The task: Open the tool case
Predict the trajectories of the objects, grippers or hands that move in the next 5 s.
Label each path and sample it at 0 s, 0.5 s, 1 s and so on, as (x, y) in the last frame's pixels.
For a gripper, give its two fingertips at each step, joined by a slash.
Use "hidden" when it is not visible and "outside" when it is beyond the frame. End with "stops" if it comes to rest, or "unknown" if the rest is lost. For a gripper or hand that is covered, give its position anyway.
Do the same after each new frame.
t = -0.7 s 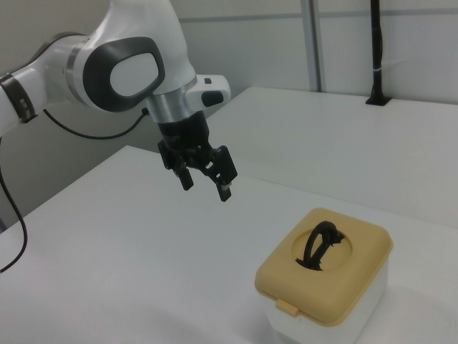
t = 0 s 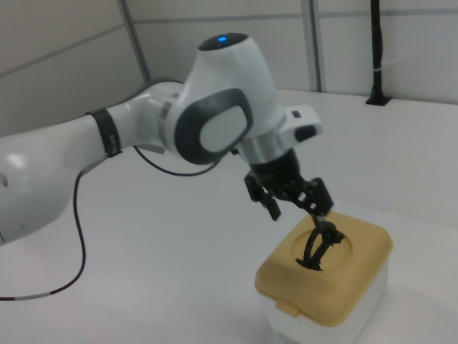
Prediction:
tan lid with black handle: (324, 264) (324, 264) (324, 264) (326, 266) (329, 267) (276, 225) (245, 226) (221, 239) (213, 248) (217, 252) (218, 252)
gripper: (320, 227)/(279, 219) (348, 246)/(305, 238) (334, 242)/(298, 233) (324, 249)/(314, 246) (327, 251)/(323, 249) (283, 208)/(280, 207) (203, 198)/(200, 197) (198, 223)/(195, 222) (210, 235)/(208, 235) (211, 240)/(209, 239) (220, 230)/(209, 226)

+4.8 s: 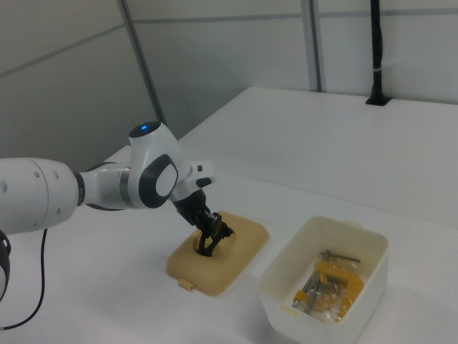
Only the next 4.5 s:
gripper: (217, 239)/(210, 236) (219, 210)/(196, 206) (225, 203)/(193, 197) (214, 184)/(180, 175) (219, 192)/(186, 182) (211, 199)/(177, 185) (215, 205)/(181, 191) (217, 207)/(183, 193) (221, 208)/(187, 195) (224, 208)/(189, 196)

